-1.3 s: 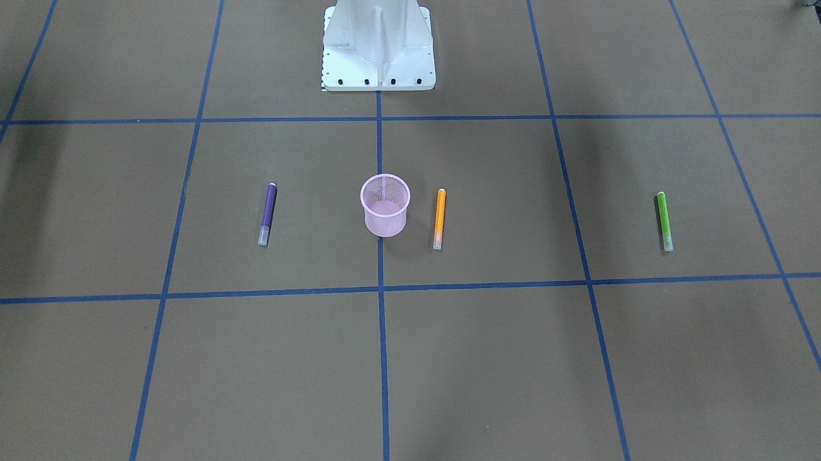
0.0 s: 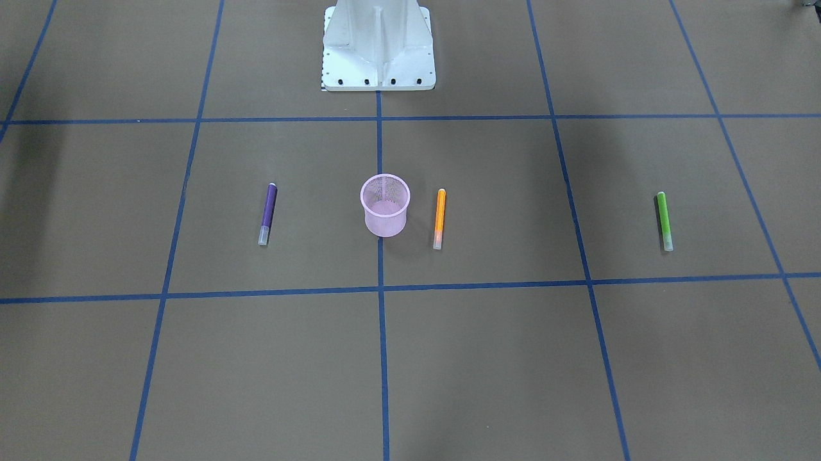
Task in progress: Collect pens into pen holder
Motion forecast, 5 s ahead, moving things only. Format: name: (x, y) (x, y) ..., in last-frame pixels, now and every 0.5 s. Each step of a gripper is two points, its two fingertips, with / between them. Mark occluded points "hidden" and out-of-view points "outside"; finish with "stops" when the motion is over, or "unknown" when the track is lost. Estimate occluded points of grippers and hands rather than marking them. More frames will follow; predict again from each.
green pen: (665, 222) (665, 222) (665, 222) (665, 222) (665, 222) (665, 222) (665, 222) (663, 221) (659, 220) (654, 218) (629, 219)
robot's left gripper: outside outside/(782, 192) (728, 217)/(682, 218) (708, 231)/(665, 230) (688, 228)/(647, 227) (682, 229)/(646, 228) (678, 230)/(650, 229) (674, 230)/(652, 230) (666, 230)/(658, 230) (657, 228)/(649, 227) (642, 229)/(633, 227)

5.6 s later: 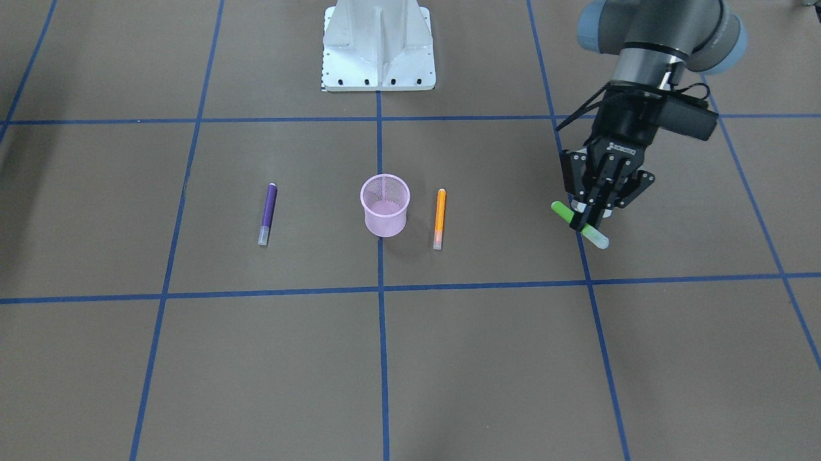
green pen: (580, 224) (529, 234) (505, 238) (499, 238) (495, 238) (494, 237) (493, 237) (488, 234) (449, 213) (412, 195) (397, 192)
robot's left gripper: (589, 234)/(579, 232) (526, 242)/(516, 240) (507, 248)/(497, 246) (501, 247)/(491, 244) (499, 246)/(490, 244) (499, 245)/(489, 243) (498, 245)/(488, 243) (496, 244)/(486, 242) (452, 221)/(443, 218) (400, 205)/(390, 201) (351, 198)/(343, 193)

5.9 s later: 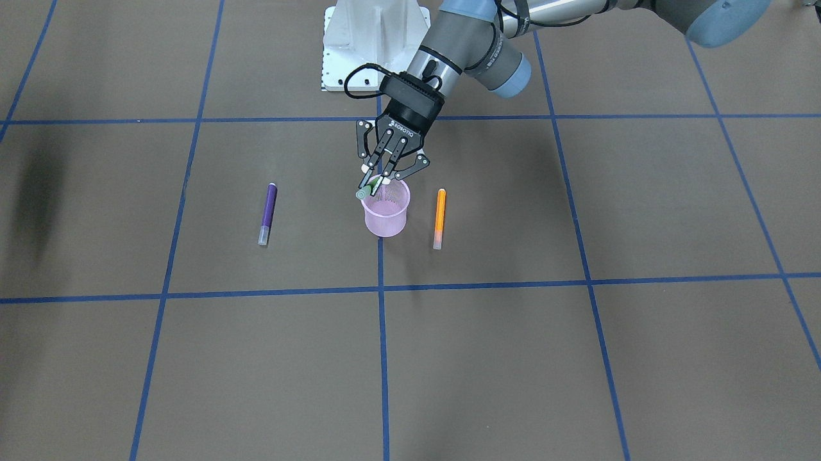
green pen: (372, 187) (377, 196) (379, 200) (382, 204) stops
yellow pen: hidden hidden hidden hidden hidden hidden (104, 241) (109, 240) (117, 240) stops
robot's left gripper: (369, 195)/(361, 190) (375, 203)/(367, 199) (382, 208)/(368, 200) (414, 199)/(368, 174) (462, 219)/(413, 198) (494, 229)/(445, 217) (477, 239)/(431, 231) (462, 245)/(425, 238) (456, 244)/(428, 239) (453, 242)/(428, 238) (448, 239)/(428, 235)
robot's right gripper: outside outside outside outside outside (6, 254)/outside (92, 246)/(81, 254) (114, 244)/(103, 252) (121, 243)/(111, 251) stops

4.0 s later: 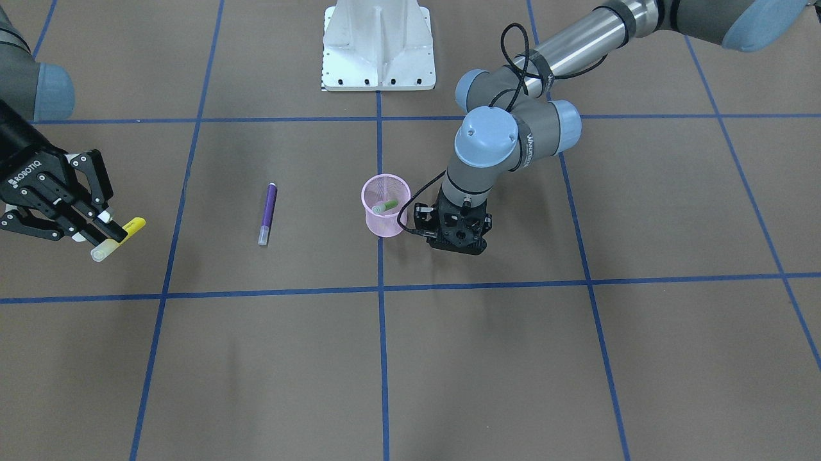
orange pen: hidden hidden (439, 219) (440, 218) (459, 222) (507, 234) (518, 249) (525, 256) (525, 256) (491, 238) (457, 219)
yellow pen: (118, 239) (120, 239) (122, 238) (123, 237) (154, 232) (237, 221) (346, 199) (379, 197) (394, 198) (391, 200) (387, 203)
robot's left gripper: (455, 244)/(428, 239) (452, 242)/(428, 237) (447, 238)/(428, 235) (441, 236)/(433, 234) (458, 241)/(450, 239) (510, 252)/(501, 250) (527, 265)/(516, 263) (545, 274)/(534, 273) (543, 275)/(532, 274) (556, 274)/(544, 273) (496, 242)/(486, 240)
robot's right gripper: (122, 243)/(111, 251) (124, 242)/(114, 251) (125, 242)/(115, 250) (125, 241)/(115, 250) (138, 238)/(128, 247) (238, 222)/(229, 231) (353, 199)/(344, 207) (404, 196)/(396, 203) (411, 191)/(398, 201) (393, 175)/(350, 199) (310, 196)/(258, 206)

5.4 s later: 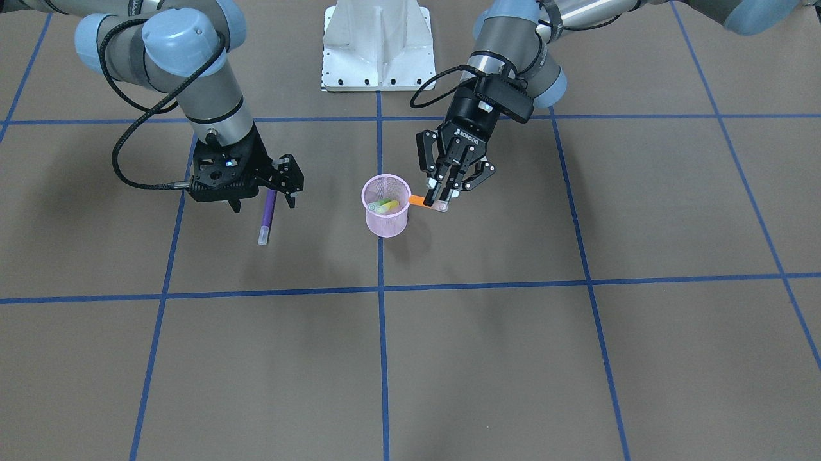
orange pen: (427, 202) (392, 196) (389, 197) (389, 197) (390, 198) (391, 198) (390, 200) (388, 205) stops
robot's left gripper: (439, 212)/(430, 208) (397, 204)/(388, 199) (392, 209)/(383, 204) (392, 207)/(383, 203) (397, 210)/(389, 206) (397, 211)/(389, 206) (397, 211)/(389, 207) (398, 204)/(369, 188) (402, 193)/(356, 164) stops
robot's right gripper: (293, 206)/(242, 211) (286, 218)/(238, 217) (284, 226)/(237, 222) (288, 223)/(242, 218) (288, 224)/(242, 219) (287, 232)/(243, 226) (288, 234)/(245, 228) (286, 234)/(245, 228) (282, 233)/(248, 229) (280, 231)/(255, 228) (277, 230)/(261, 228)

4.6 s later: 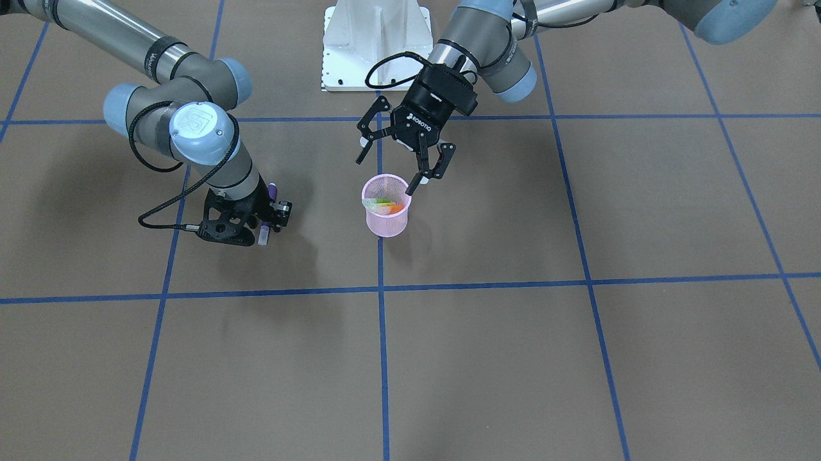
purple pen: (267, 214) (271, 209) (276, 204) (305, 193) (340, 182) (371, 176) (384, 186) (387, 189) (389, 192) stops
robot's left gripper: (404, 194)/(358, 165) (405, 196)/(359, 167) (426, 218)/(378, 191) (517, 264)/(467, 247) (586, 273)/(537, 263) (610, 279)/(560, 271) (614, 282)/(565, 275) (615, 284)/(566, 277) (615, 285)/(567, 279) (616, 286)/(568, 279) (655, 286)/(604, 280)
robot's right gripper: (280, 231)/(256, 228) (274, 230)/(264, 228) (281, 221)/(273, 220) (292, 206)/(283, 208) (349, 183)/(340, 189) (383, 179)/(374, 185) (396, 189)/(388, 195) (402, 189)/(394, 195) (400, 194)/(392, 199) (413, 174)/(388, 192) (401, 139)/(352, 166)

